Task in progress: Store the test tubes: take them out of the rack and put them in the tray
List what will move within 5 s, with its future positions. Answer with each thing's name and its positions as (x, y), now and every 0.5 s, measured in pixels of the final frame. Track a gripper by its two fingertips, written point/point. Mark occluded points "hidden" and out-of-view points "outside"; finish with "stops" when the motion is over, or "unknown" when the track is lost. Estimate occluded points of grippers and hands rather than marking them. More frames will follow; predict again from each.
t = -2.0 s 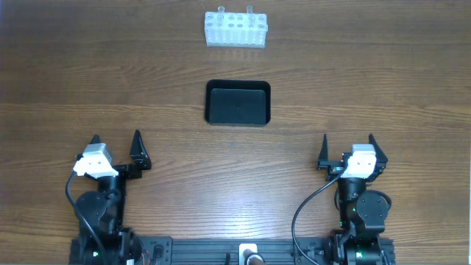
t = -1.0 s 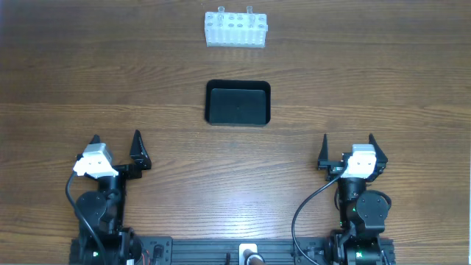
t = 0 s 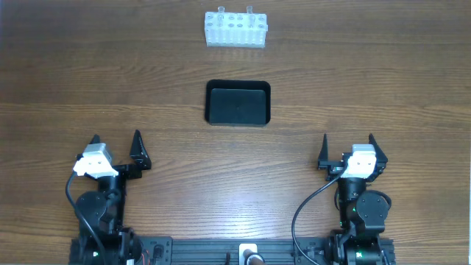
robot's left gripper: (100, 136)/(137, 131) (100, 136)/(137, 131) (100, 136)/(137, 131) (101, 136)/(138, 131) (90, 119)/(131, 114) (100, 74)/(145, 73) (141, 32)/(183, 29) (172, 13)/(210, 9) (190, 3)/(226, 5) (202, 11)/(234, 13) (204, 14)/(235, 17)

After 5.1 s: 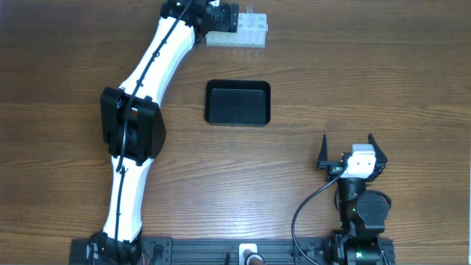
clear glass test tube: (221, 29) (221, 29) (221, 29) (221, 29) (221, 29) (221, 29) (221, 29) (221, 29) (220, 26) (219, 22) (214, 42)
robot's left gripper: (205, 12)/(236, 15) (212, 13)/(240, 16) (217, 17)/(241, 20) (214, 17)/(237, 19) (217, 17)/(234, 18) (218, 17)/(231, 18) (218, 17)/(227, 17) (220, 17)/(224, 17) (220, 17)/(224, 17) (219, 2)/(223, 2) outside

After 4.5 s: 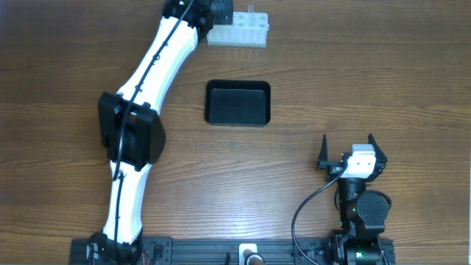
clear glass test tube: (219, 22) (214, 42) (209, 66) (209, 98) (216, 96) (219, 101) (216, 104) (217, 104) stops
robot's left gripper: (219, 2)/(223, 2) outside (205, 53)/(209, 53) (210, 81)/(215, 81) (218, 82)/(222, 82) (220, 86)/(224, 85) (217, 87)/(221, 87) (218, 89)/(222, 89) (217, 87)/(224, 87) (218, 82)/(224, 82) (212, 19)/(236, 16)

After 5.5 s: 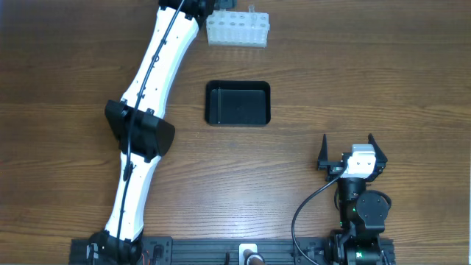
clear glass test tube: (223, 20) (223, 20) (223, 20) (223, 20) (223, 20) (224, 20) (224, 21) (224, 19) (224, 14) (221, 6) (211, 20)
robot's left gripper: outside outside (213, 0)/(235, 1) (216, 4)/(237, 5) (222, 4)/(231, 5) (225, 5)/(228, 5) (225, 5)/(228, 5) (224, 6)/(228, 7) outside outside (210, 11)/(214, 11)

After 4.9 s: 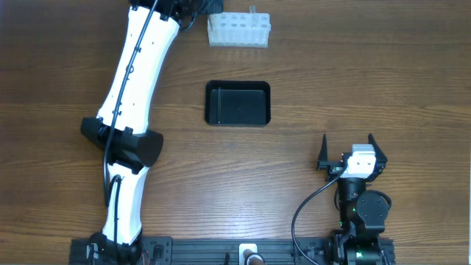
clear glass test tube: (210, 15) (215, 42) (220, 70) (224, 94) (225, 100) (228, 101) (229, 103) stops
robot's left gripper: outside (219, 50)/(223, 50) (225, 62)/(229, 61) (226, 77)/(229, 76) (227, 84)/(230, 83) (231, 86)/(235, 86) (231, 87)/(235, 87) (231, 91)/(234, 91) (229, 92)/(235, 91) (224, 71)/(235, 71) (205, 39)/(236, 39)

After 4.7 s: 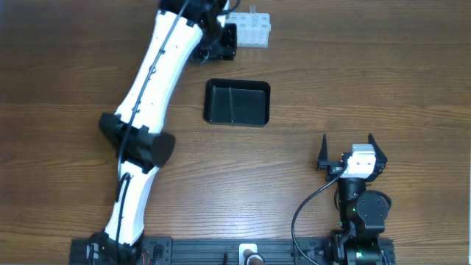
robot's left gripper: (215, 54)/(232, 54) (196, 34)/(239, 34) (172, 39)/(218, 36) (113, 56)/(156, 44) (78, 91)/(117, 79) (78, 121)/(119, 114) (92, 131)/(130, 126) (104, 135)/(141, 132) stops

